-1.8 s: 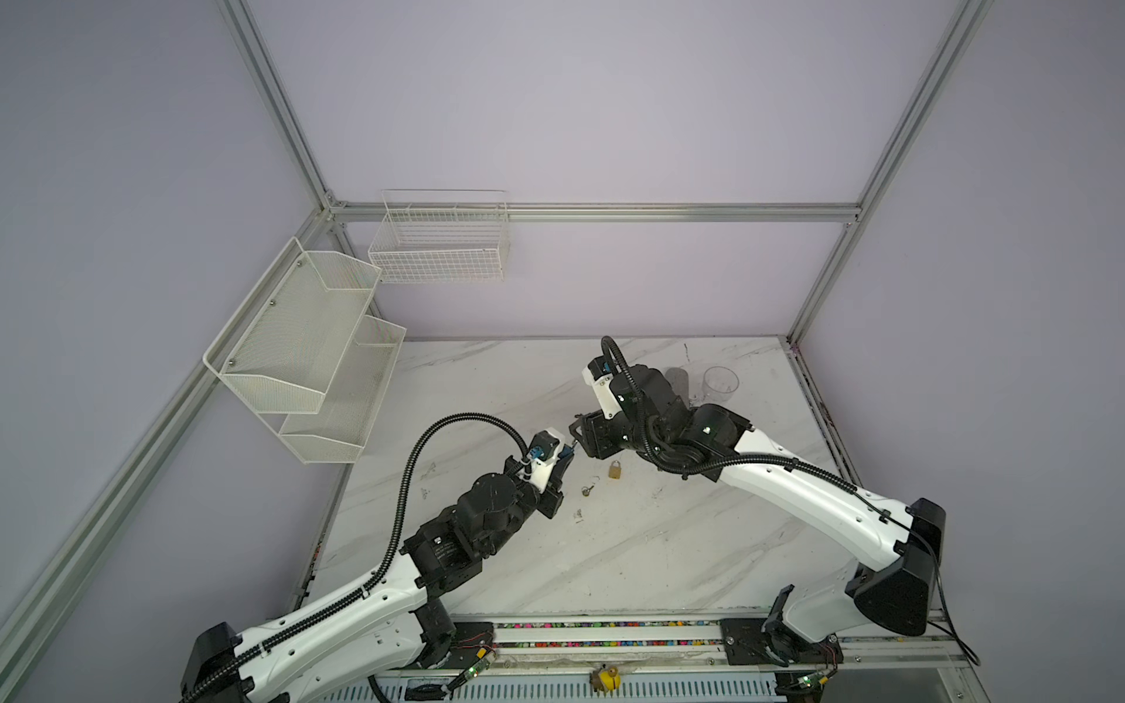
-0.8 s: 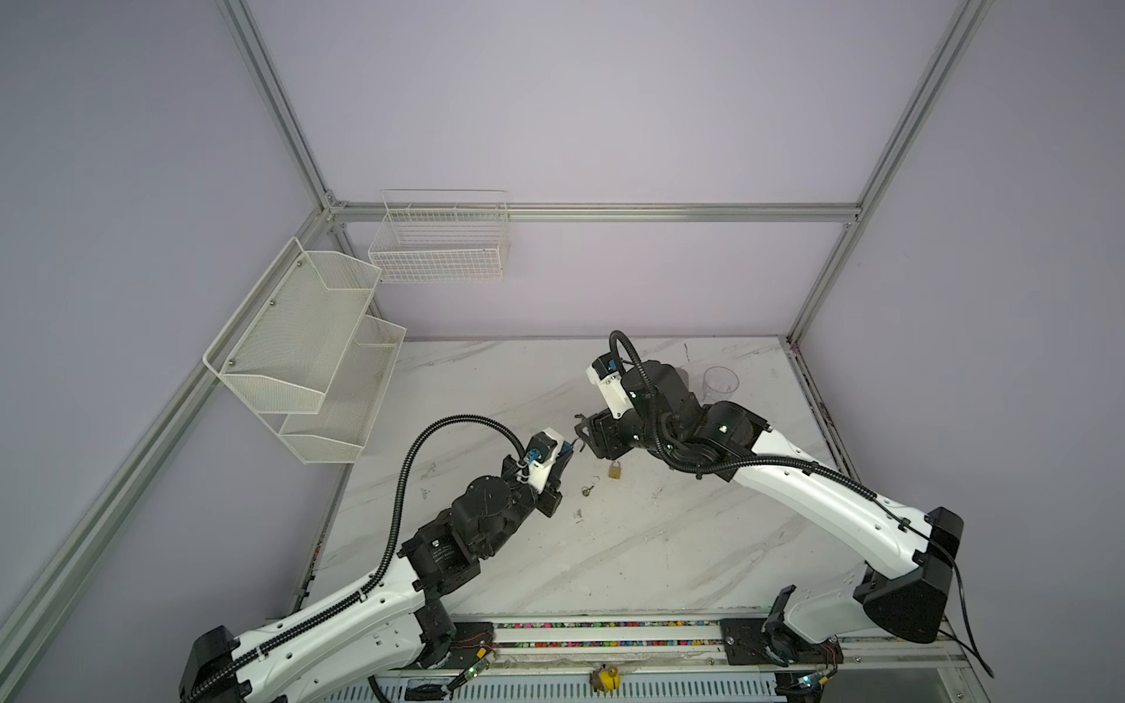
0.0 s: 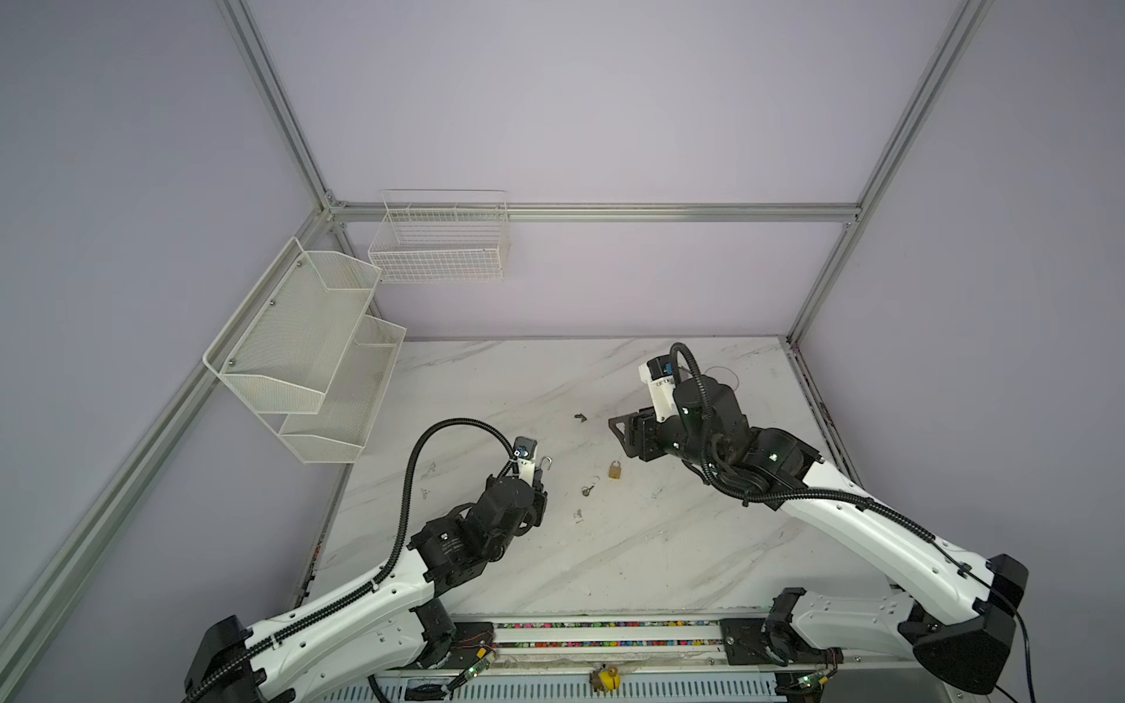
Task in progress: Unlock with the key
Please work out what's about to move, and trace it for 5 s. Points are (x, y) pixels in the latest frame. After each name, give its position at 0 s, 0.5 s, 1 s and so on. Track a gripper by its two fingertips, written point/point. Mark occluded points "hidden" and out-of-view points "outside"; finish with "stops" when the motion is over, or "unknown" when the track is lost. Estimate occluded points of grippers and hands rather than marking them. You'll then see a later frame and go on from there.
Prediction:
blue padlock: (541, 467) hidden hidden hidden hidden hidden (524, 510) stops
robot's left gripper: (529, 468)/(540, 472) (514, 496)/(524, 497) (518, 503)/(528, 503) (517, 507)/(527, 508) (517, 509)/(532, 509) (502, 498)/(542, 499) (504, 487)/(550, 482) (517, 477)/(561, 469) (506, 478)/(549, 467) stops
robot's right gripper: (611, 422)/(640, 413) (607, 454)/(633, 450) (602, 460)/(626, 458) (596, 463)/(621, 461) (596, 464)/(621, 462) (596, 463)/(621, 461) (587, 472)/(611, 469) (564, 478)/(588, 473) (552, 488)/(575, 482) (553, 495)/(577, 487) (585, 513)/(609, 505)

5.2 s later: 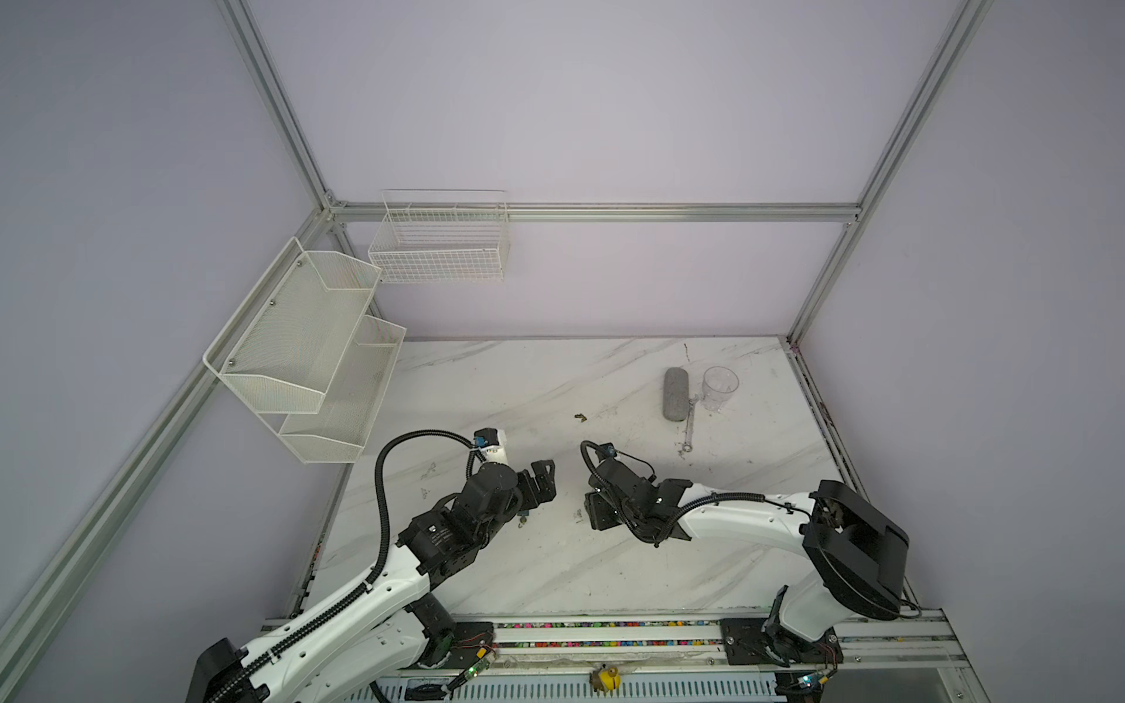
robot's right gripper: (587, 506)/(612, 498) (584, 489)/(605, 486) (591, 486)/(610, 485) (613, 494)/(633, 492) (606, 493)/(624, 491) (602, 493)/(618, 491) (605, 494)/(617, 492) stops

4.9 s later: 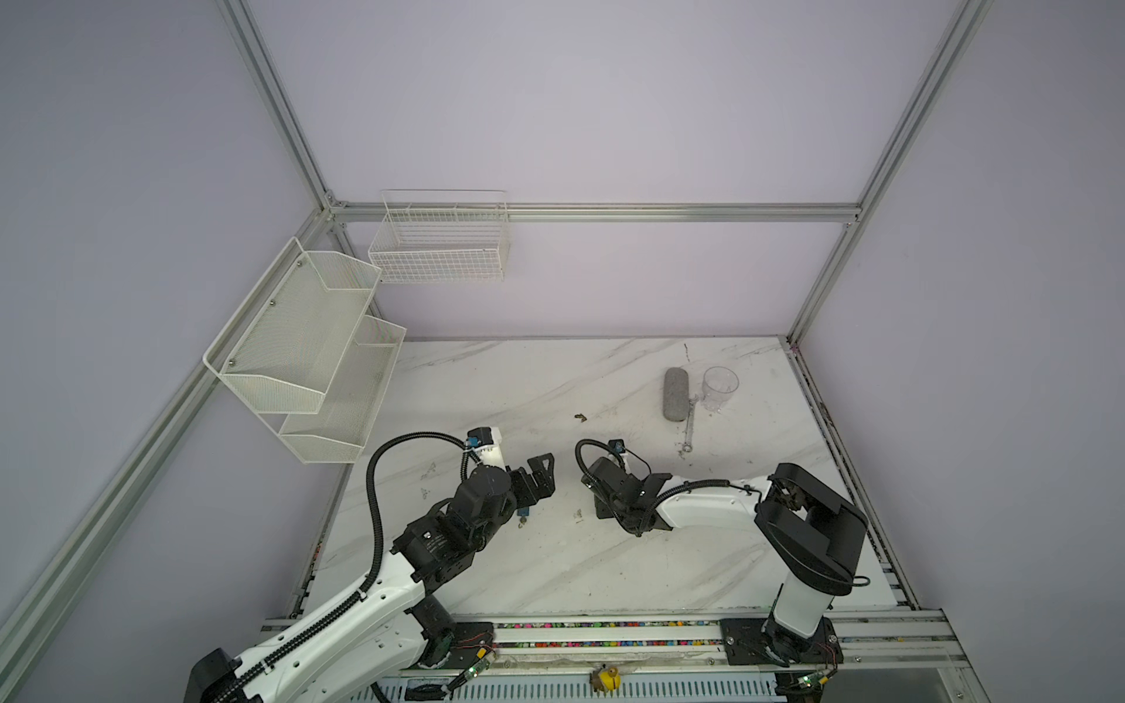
robot's left gripper: (511, 468)/(552, 456) (512, 468)/(552, 456) (513, 466)/(549, 450) (528, 458)/(552, 436) (550, 451)/(561, 420) (552, 448)/(558, 416) (547, 438)/(549, 418) (549, 435)/(550, 423) (550, 432)/(550, 429) stops
robot's right gripper: (611, 492)/(615, 492) (611, 490)/(612, 489) (608, 459)/(609, 459) (600, 446)/(600, 446) (564, 448)/(565, 448) (543, 446)/(544, 445) (554, 443)/(555, 443) (557, 439)/(557, 439) (557, 439)/(558, 439) (556, 441)/(562, 437) (575, 433)/(585, 427)

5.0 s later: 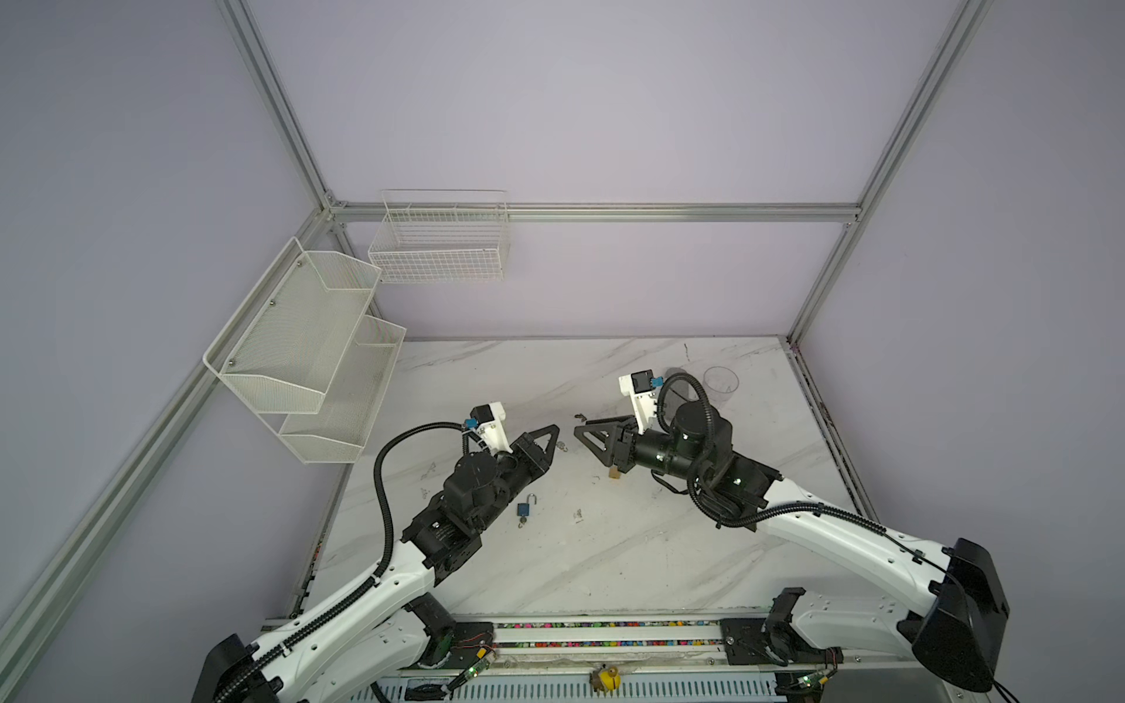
small silver key: (561, 445) (574, 437) (579, 436) (580, 436) (583, 435) (593, 431) (617, 432) (654, 457) stops
robot's left gripper: (556, 428)/(557, 428) (576, 418)/(577, 418) (580, 417)/(581, 417) (581, 417)/(582, 417) (581, 417)/(582, 417) (575, 416)/(590, 415) (565, 425)/(595, 419) (587, 461)/(626, 461) (605, 464)/(638, 470) (603, 469)/(629, 473) (611, 469)/(627, 471)
robot's right gripper: (575, 433)/(585, 427) (577, 440)/(583, 438) (580, 439)/(583, 439) (581, 438)/(583, 437) (582, 438)/(582, 438) (593, 434)/(593, 434) (622, 437)/(623, 437) (658, 464)/(659, 464) stops

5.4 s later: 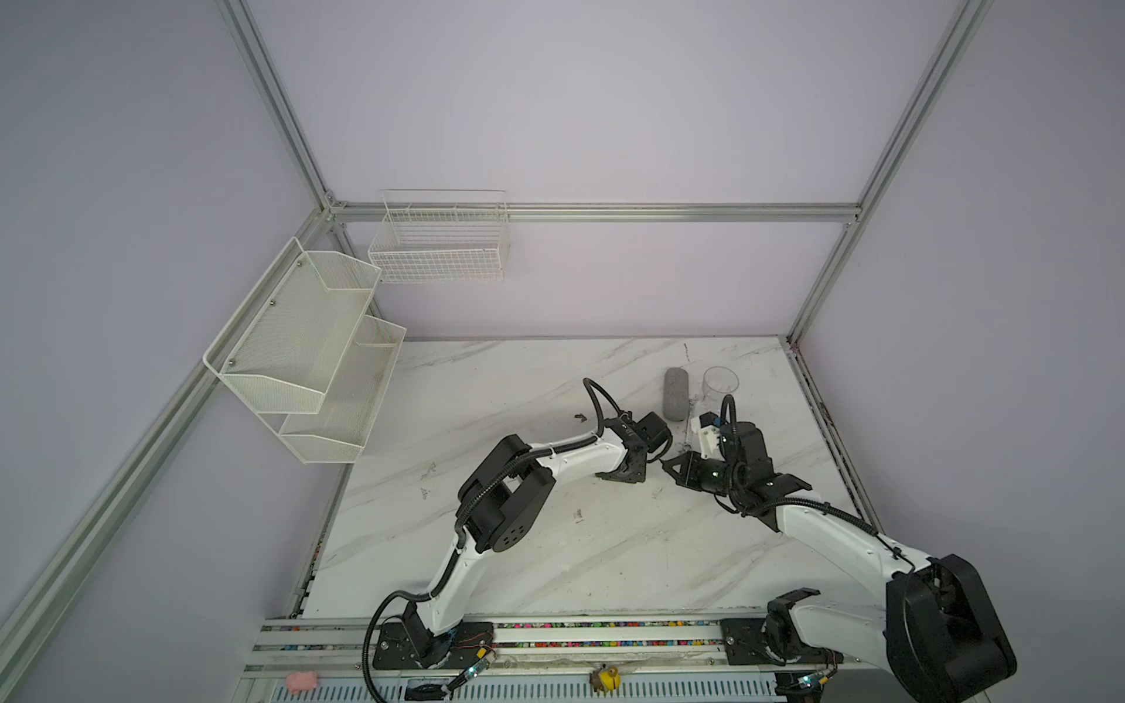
small silver key: (661, 460) (661, 460) (661, 459) (654, 451) (640, 447) (615, 447) (590, 448) (575, 448) stops
robot's left gripper: (612, 469)/(625, 471) (608, 473)/(621, 474) (609, 474)/(619, 474) (595, 458)/(606, 456) (560, 446)/(569, 441) (561, 441)/(569, 434) stops
robot's right gripper: (665, 466)/(666, 466) (665, 466)/(666, 467) (665, 464)/(666, 464) (670, 450)/(671, 450) (637, 456)/(638, 456) (590, 468)/(591, 468) (580, 457)/(581, 458) stops

